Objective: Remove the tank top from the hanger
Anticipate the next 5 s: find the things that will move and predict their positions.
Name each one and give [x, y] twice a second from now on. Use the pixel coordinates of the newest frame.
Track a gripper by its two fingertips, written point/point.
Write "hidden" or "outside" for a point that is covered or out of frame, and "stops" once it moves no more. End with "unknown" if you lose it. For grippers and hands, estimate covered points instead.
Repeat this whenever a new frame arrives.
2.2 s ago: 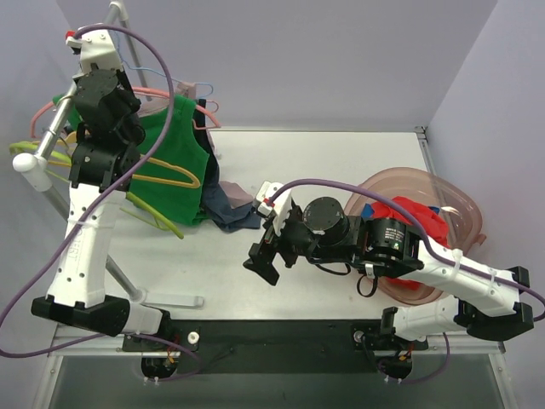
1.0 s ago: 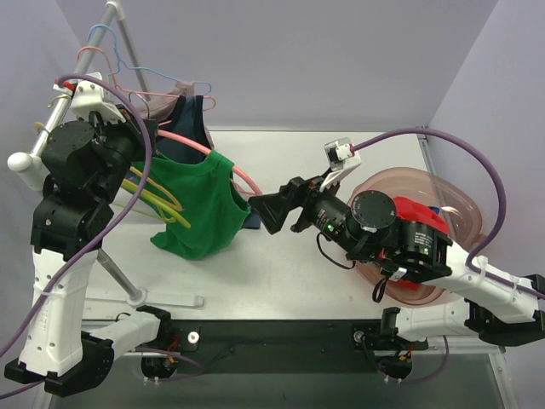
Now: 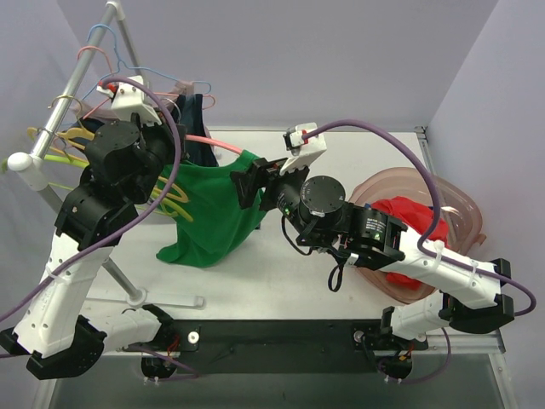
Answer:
green tank top: [204, 204] [205, 202] [205, 202] [206, 201] [213, 202] [219, 205] [225, 208] [227, 214] [227, 223] [230, 229] [233, 234]
pink hanger with wavy bar: [185, 155] [184, 153] [184, 152] [181, 153] [187, 155] [194, 158] [200, 161] [209, 173] [224, 195] [234, 209] [242, 218]
robot's left gripper: [181, 127]/[181, 127] [179, 126]/[179, 126] [179, 126]/[179, 126] [176, 126]/[176, 126] [176, 126]/[176, 126] [180, 122]/[180, 122] [184, 122]/[184, 122] [193, 135]/[193, 135] [208, 157]/[208, 157] [214, 166]/[214, 166] [222, 168]/[222, 168]
robot's right gripper: [234, 173]/[258, 167] [241, 171]/[261, 167] [238, 169]/[260, 165] [244, 158]/[248, 157] [269, 167]/[270, 167] [304, 188]/[304, 188] [295, 203]/[295, 203] [298, 208]/[298, 208] [294, 210]/[294, 210] [294, 210]/[294, 210] [270, 246]/[285, 223]

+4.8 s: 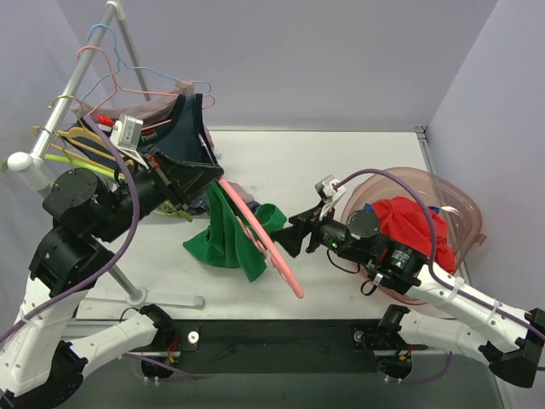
green tank top: [233, 233] [231, 235] [229, 237] [246, 230] [276, 218] [340, 162] [400, 179] [407, 218] [390, 243] stops
pink hanger with wavy bar: [240, 217] [246, 219] [251, 221] [250, 222] [244, 223] [240, 218] [235, 207] [231, 199] [227, 194] [218, 180] [206, 170]
robot's left gripper: [220, 168]/[220, 168] [227, 167]/[227, 167] [232, 167]/[232, 167] [235, 170]/[235, 170] [226, 171]/[226, 171] [221, 166]/[221, 166] [221, 159]/[221, 159] [216, 153]/[216, 153] [217, 152]/[217, 152] [218, 146]/[218, 146] [204, 135]/[204, 135]
robot's right gripper: [273, 233]/[288, 221] [255, 253]/[266, 222] [230, 244]/[242, 218] [235, 216]/[235, 216] [269, 207]/[270, 207] [333, 141]/[334, 141] [413, 140]/[414, 141] [427, 172]/[428, 172] [406, 226]/[407, 227] [414, 195]/[430, 206] [397, 222]/[412, 233]

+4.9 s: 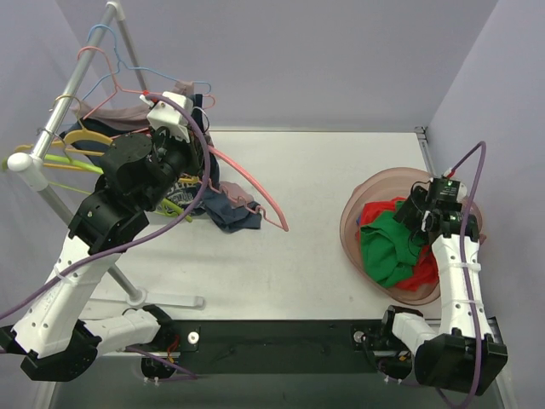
pink hanger with wavy bar: [207, 170] [194, 163] [191, 164] [186, 164] [174, 162] [162, 160] [153, 158] [172, 165] [187, 171] [198, 173] [202, 170]
yellow hanger: [107, 158] [107, 158] [107, 159] [105, 160] [95, 181] [86, 202] [77, 222] [77, 222] [87, 221] [93, 222] [88, 229]
lime green hanger: [97, 181] [97, 181] [97, 181] [97, 182] [89, 195] [82, 208] [75, 221] [76, 218] [87, 215] [93, 215] [88, 223]
robot's left gripper: [206, 136]/[206, 136] [190, 128]/[190, 128] [183, 129]/[183, 129] [184, 132]/[184, 132] [171, 132]/[182, 133] [154, 125]/[194, 134] [139, 132]/[179, 140] [158, 139]/[197, 149] [182, 144]/[201, 150] [185, 143]/[219, 156] [179, 139]/[211, 140]
robot's right gripper: [399, 219]/[415, 231] [373, 183]/[395, 193] [274, 200]/[288, 189] [256, 201]/[259, 198] [252, 192]/[254, 190] [246, 174]/[247, 172] [235, 158]/[237, 155] [244, 163]/[246, 160] [257, 174]/[259, 172] stops

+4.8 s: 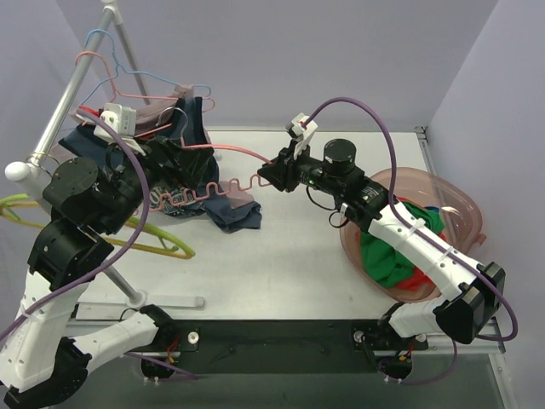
pink hanger with wavy bar: [203, 173] [200, 165] [249, 185] [271, 201] [263, 186] [246, 172] [236, 178] [223, 190] [207, 185] [206, 171] [205, 166]
yellow hanger: [89, 226] [86, 233] [134, 246] [146, 249] stops
lime green hanger: [89, 220] [87, 229] [93, 200] [92, 195] [92, 196] [92, 195] [92, 197] [92, 197] [93, 199] [92, 202] [90, 204]
robot's left gripper: [182, 143]/[214, 149] [182, 136]/[212, 135] [195, 144]/[227, 151] [198, 147]/[229, 159] [210, 150]/[238, 173] [224, 140]/[247, 170] [222, 133]/[241, 157] [225, 152]/[227, 155] [217, 144]/[219, 147] [221, 132]/[222, 135] [219, 133]/[219, 135]
robot's right gripper: [258, 170]/[260, 168] [259, 174]/[261, 172] [266, 162]/[268, 160] [280, 181]/[282, 179] [286, 167]/[287, 166] [267, 144]/[269, 142] [258, 146]/[259, 144] [254, 158]/[256, 157] [252, 176]/[254, 174] [253, 198]/[261, 190] [273, 185]/[286, 171]

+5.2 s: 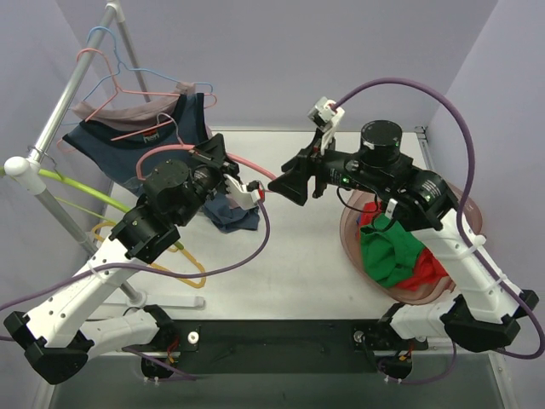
pink hanger with wavy bar: [204, 166] [199, 165] [195, 163] [178, 143] [156, 130] [130, 124] [99, 129] [110, 134] [110, 137] stops
lime green hanger: [89, 204] [90, 204] [90, 204] [91, 203] [90, 205] [94, 206] [95, 207] [96, 209] [99, 208] stops
robot's left gripper: [221, 135]/[221, 138] [221, 139]/[221, 142] [214, 132]/[221, 147] [193, 120]/[220, 150] [177, 140]/[210, 174] [165, 147]/[201, 188] [138, 159]/[175, 204] [131, 158]/[170, 200] [116, 156]/[158, 194] [84, 165]/[129, 205] [81, 167]/[126, 209]
robot's right gripper: [269, 184]/[280, 170] [262, 189]/[263, 187] [259, 192]/[260, 190] [247, 173]/[248, 171] [226, 160]/[227, 158] [195, 152]/[196, 149] [169, 150]/[171, 148] [185, 177]/[196, 166] [225, 226]/[240, 221] [204, 258]/[216, 254] [191, 264]/[202, 261]

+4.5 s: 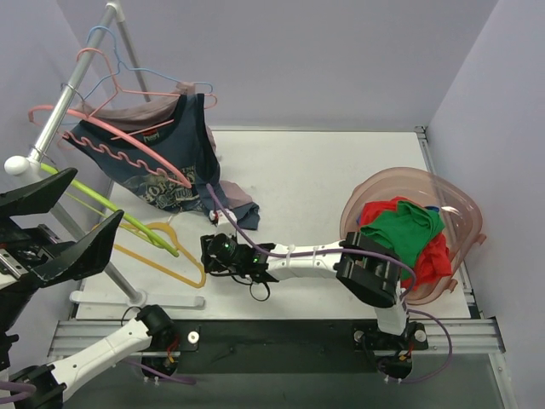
yellow hanger: [147, 249] [157, 251] [166, 254] [192, 261] [220, 270] [227, 273] stops
lime green hanger: [103, 208] [103, 210] [102, 213] [102, 213] [101, 213] [99, 212] [97, 211] stops
robot's left gripper: [82, 165]/[127, 205] [82, 167]/[126, 209] [74, 168]/[119, 211] [69, 167]/[117, 208] [98, 154]/[146, 187] [173, 148]/[208, 177] [178, 157]/[212, 186] [163, 162]/[197, 192] [158, 165]/[191, 199] stops
robot's right gripper: [204, 258]/[215, 255] [190, 265]/[202, 261] [214, 269]/[214, 269] [252, 283]/[253, 282] [279, 285]/[280, 284] [301, 276]/[301, 276] [280, 275]/[284, 272] [236, 234]/[244, 233] [244, 224]/[250, 222] [238, 230]/[243, 228] [242, 226]/[247, 224]

